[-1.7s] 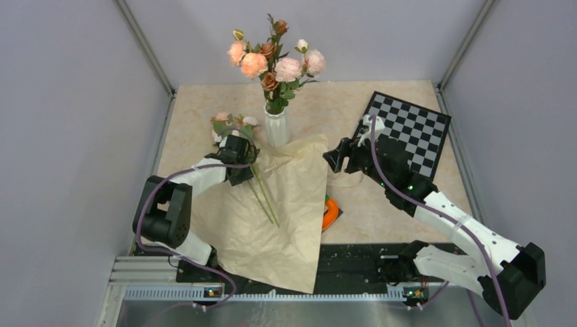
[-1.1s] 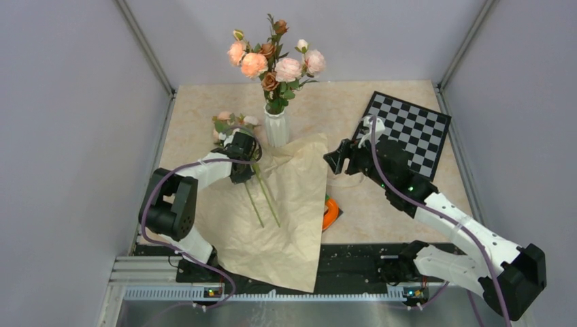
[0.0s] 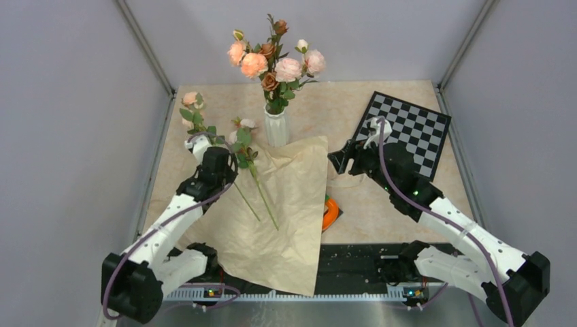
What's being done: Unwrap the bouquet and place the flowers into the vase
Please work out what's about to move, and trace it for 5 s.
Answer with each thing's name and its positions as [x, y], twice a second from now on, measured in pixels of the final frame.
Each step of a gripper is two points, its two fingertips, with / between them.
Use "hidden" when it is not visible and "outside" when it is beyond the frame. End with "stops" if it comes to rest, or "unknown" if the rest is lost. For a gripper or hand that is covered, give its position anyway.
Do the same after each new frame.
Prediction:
peach flower stem: [215, 149] [245, 133] [275, 119] [299, 120] [301, 122] [303, 120] [311, 113] [318, 103] [303, 75] [277, 46] [271, 27]
robot's left gripper: [228, 170]/[228, 170] [242, 160]/[242, 160] [278, 162]/[278, 162] [298, 170]/[298, 170] [300, 171]/[300, 171] [300, 170]/[300, 170] [282, 160]/[301, 170] [229, 146]/[255, 146] [199, 149]/[226, 142] [187, 157]/[215, 150] [184, 158]/[213, 151]
robot's right gripper: [330, 153]/[346, 150] [312, 162]/[326, 153] [297, 165]/[303, 154] [293, 150]/[295, 140] [293, 140]/[293, 135] [293, 136]/[293, 136] [300, 131]/[300, 130] [310, 125]/[310, 124] [296, 103]/[297, 102] [270, 63]/[271, 62] [264, 41]/[264, 41]

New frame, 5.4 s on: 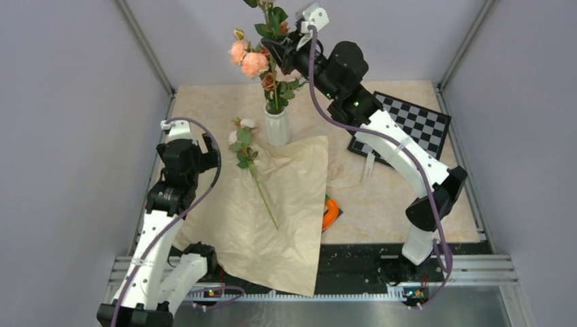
peach flower stem: [271, 23] [271, 38] [271, 53] [271, 68] [276, 79] [277, 82] stops
robot's left gripper: [182, 158]/[211, 150] [181, 158]/[210, 151] [182, 158]/[211, 151] [183, 159]/[212, 152] [184, 159]/[213, 152] [185, 159]/[214, 152] [186, 159]/[214, 152] [186, 159]/[214, 152] [186, 159]/[215, 152] [194, 159]/[222, 154] [227, 177]/[250, 170]
robot's right gripper: [262, 38]/[263, 38] [261, 66]/[262, 65] [266, 86]/[266, 85] [267, 89]/[271, 87] [265, 88]/[276, 81] [272, 86]/[273, 86] [273, 89]/[274, 89] [271, 95]/[276, 92] [274, 109]/[287, 101] [288, 118]/[304, 109] [322, 127]/[340, 121]

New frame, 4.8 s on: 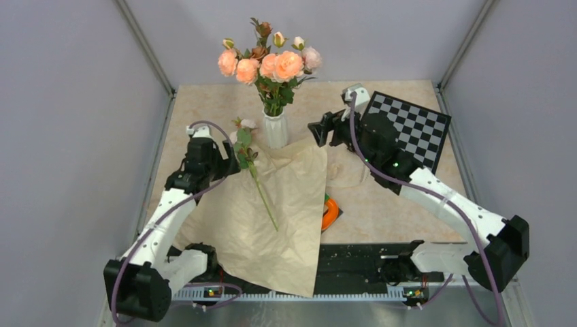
pale pink flower stem: [252, 165] [252, 165] [252, 165] [251, 166] [250, 166] [248, 164] [242, 146] [250, 140] [259, 136] stops
robot's left gripper: [213, 171]/[238, 163] [245, 181]/[260, 176] [249, 177]/[257, 175] [251, 177]/[255, 176] [253, 176]/[255, 175] [250, 174]/[251, 173] [249, 162]/[249, 162] [260, 160]/[260, 160] [269, 162]/[269, 162] [272, 162]/[272, 162] [271, 160]/[279, 163]
robot's right gripper: [310, 123]/[328, 116] [333, 142]/[350, 137] [336, 152]/[352, 147] [334, 153]/[349, 148] [333, 154]/[348, 150] [333, 154]/[348, 150] [318, 157]/[331, 151] [273, 152]/[283, 145] [257, 153]/[264, 146] [257, 151]/[259, 149] [259, 150]/[259, 150]

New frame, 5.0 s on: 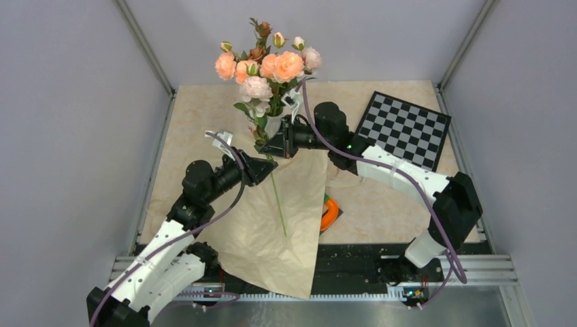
pale pink flower stem: [261, 136] [268, 118] [282, 89] [286, 67] [277, 58] [268, 50] [268, 52] [253, 63] [250, 76] [248, 91] [250, 100]
robot's left gripper: [272, 161]/[277, 162] [264, 160]/[281, 167] [223, 137]/[245, 135] [181, 159]/[206, 148] stops
robot's right gripper: [259, 150]/[259, 150] [266, 145]/[266, 144] [276, 126]/[276, 125] [261, 75]/[262, 75] [254, 74]/[254, 73] [268, 64]/[269, 63] [271, 64]/[272, 63] [260, 77]/[260, 77] [256, 91]/[257, 91] [253, 100]/[259, 94] [252, 103]/[258, 97]

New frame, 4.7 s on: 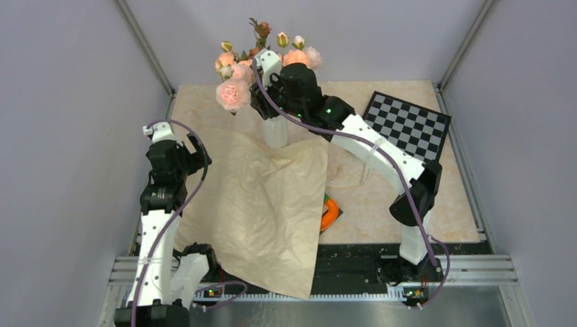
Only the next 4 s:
robot's left gripper: [178, 162]/[204, 151] [180, 162]/[206, 151] [180, 162]/[206, 151] [181, 162]/[206, 151] [180, 162]/[206, 151] [177, 164]/[203, 152] [169, 166]/[196, 152] [161, 168]/[188, 152] [160, 172]/[187, 157]
robot's right gripper: [251, 104]/[259, 96] [251, 102]/[255, 98] [257, 105]/[257, 104] [261, 107]/[261, 107] [258, 121]/[269, 112] [274, 140]/[290, 122] [318, 140]/[338, 132] [382, 122]/[409, 123] [394, 124]/[423, 125]

